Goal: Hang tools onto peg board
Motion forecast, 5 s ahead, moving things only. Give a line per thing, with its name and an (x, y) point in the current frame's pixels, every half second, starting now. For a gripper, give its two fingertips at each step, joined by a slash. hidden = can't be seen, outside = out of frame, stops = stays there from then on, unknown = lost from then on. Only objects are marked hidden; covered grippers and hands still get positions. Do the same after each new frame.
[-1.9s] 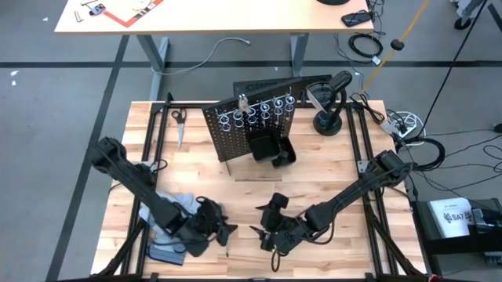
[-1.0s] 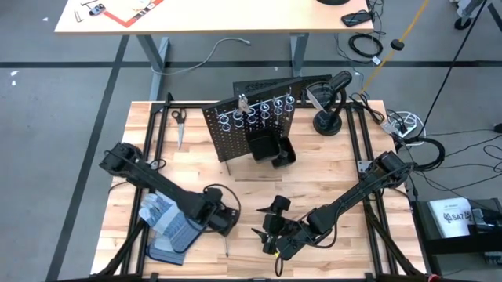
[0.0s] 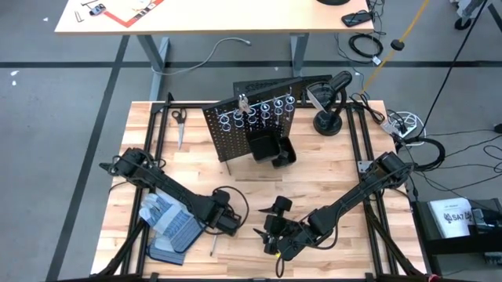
gray-handled screwdriver: (217, 230) hidden (227, 190) (218, 147) (215, 117) (215, 99) (225, 98) (234, 103) (234, 104) (226, 111) (219, 113)
robot's left gripper: (219, 211)/(225, 214) (229, 201)/(234, 206) (232, 182)/(237, 190) (217, 132)/(225, 141) (212, 99)/(219, 110) (217, 81)/(223, 92) (227, 83)/(233, 94) (232, 90)/(238, 100) (232, 92)/(238, 101) (223, 83)/(235, 98) (216, 82)/(233, 104)

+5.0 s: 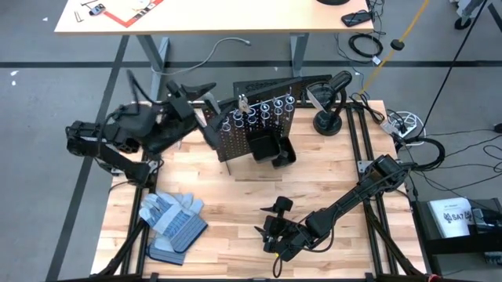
robot's left gripper: (216, 82)/(233, 104) (194, 91)/(208, 119) (209, 146)/(220, 165) (221, 180)/(221, 180) (220, 183)/(220, 183) (220, 181)/(221, 182) (222, 176)/(222, 176) (231, 173)/(232, 174) (236, 174)/(236, 174) (237, 177)/(237, 177) (231, 166)/(231, 167)
robot's right gripper: (255, 225)/(261, 209) (255, 224)/(261, 208) (255, 220)/(260, 204) (251, 204)/(259, 190) (254, 177)/(266, 166) (254, 161)/(266, 149) (255, 181)/(267, 167) (248, 204)/(256, 189) (248, 211)/(254, 196) (244, 203)/(250, 189) (225, 198)/(229, 183)

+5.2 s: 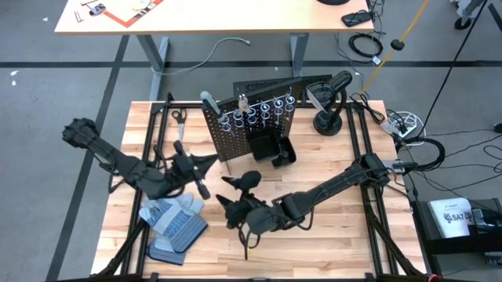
gray-handled screwdriver: (217, 112) (217, 112) (217, 112) (217, 112) (217, 112) (217, 112) (217, 111) (216, 109) (214, 108) (216, 107) (209, 104)
robot's left gripper: (219, 156)/(220, 156) (213, 167)/(214, 168) (213, 169)/(213, 169) (222, 168)/(222, 168) (227, 166)/(228, 166) (215, 141)/(220, 148) (204, 100)/(216, 114) (207, 88)/(220, 100) (210, 87)/(216, 93) (211, 87)/(217, 94) (206, 84)/(212, 91)
robot's right gripper: (218, 193)/(223, 177) (238, 165)/(250, 142) (325, 87)/(343, 66) (269, 123)/(277, 99) (245, 115)/(250, 91) (246, 121)/(249, 96) (248, 135)/(250, 109) (248, 138)/(250, 112) stops

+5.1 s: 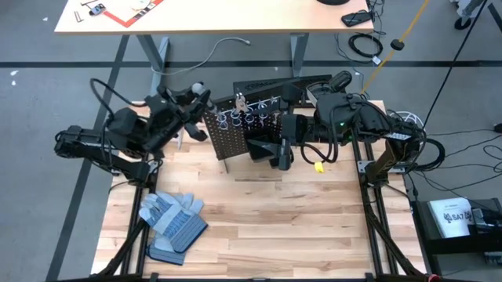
gray-handled screwdriver: (208, 103) (198, 103) (200, 130) (204, 160) (208, 181) (211, 202) (215, 219) stops
robot's left gripper: (203, 83)/(209, 90) (193, 84)/(199, 92) (191, 104)/(196, 115) (212, 147)/(214, 157) (226, 182)/(230, 187) (220, 193)/(224, 195) (217, 196)/(223, 198) (219, 191)/(227, 195) (213, 166)/(220, 173) (210, 157)/(217, 165) (211, 157)/(218, 165)
robot's right gripper: (249, 139)/(251, 113) (250, 140)/(251, 114) (251, 141)/(254, 116) (253, 141)/(256, 116) (253, 141)/(256, 116) (253, 141)/(256, 116) (253, 141)/(256, 116) (253, 141)/(256, 116) (249, 143)/(250, 118) (240, 108)/(246, 86) (235, 106)/(239, 86)

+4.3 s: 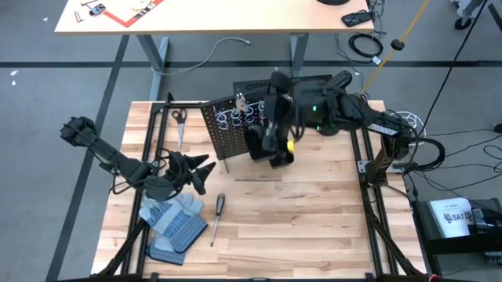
black pegboard with bins: (252, 122) (252, 122) (252, 122) (254, 121) (254, 124) (254, 124) (256, 123) (257, 125) (261, 126) (263, 125) (266, 128)
metal pliers: (242, 105) (242, 105) (242, 105) (241, 102) (241, 102) (241, 102) (242, 102) (243, 103) (245, 105) (248, 105) (252, 109)
robot's left gripper: (210, 156)/(216, 163) (211, 157)/(217, 165) (211, 158)/(218, 166) (210, 158)/(217, 166) (206, 151)/(214, 160) (201, 124)/(211, 131) (213, 117)/(222, 126) (219, 114)/(227, 124) (225, 121)/(228, 127) (226, 123)/(228, 129) (229, 128)/(230, 134)
robot's right gripper: (241, 121)/(245, 99) (239, 105)/(244, 84) (233, 106)/(236, 92) (232, 102)/(232, 100) (232, 102)/(232, 101) (232, 103)/(233, 102) (233, 103)/(233, 102) (234, 105)/(234, 104) (236, 106)/(236, 105) (240, 106)/(240, 104) (245, 106)/(245, 105)

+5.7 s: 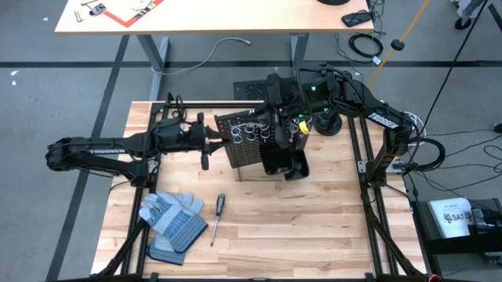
metal pliers: (255, 115) (263, 107) (275, 127) (278, 165) (257, 209) hidden hidden hidden hidden hidden (215, 230)
robot's left gripper: (231, 140)/(232, 146) (229, 145)/(230, 150) (229, 146)/(229, 151) (227, 143)/(227, 151) (210, 128)/(210, 141) (174, 122)/(171, 137) (176, 134)/(171, 147) (176, 140)/(170, 153) stops
robot's right gripper: (246, 115)/(246, 113) (251, 113)/(250, 112) (270, 108)/(270, 107) (275, 167)/(274, 165) (252, 216)/(251, 214) (215, 240)/(215, 239) (210, 240)/(210, 239) (231, 225)/(231, 224) (226, 219)/(228, 218) (221, 221)/(229, 214) (209, 224)/(215, 211)

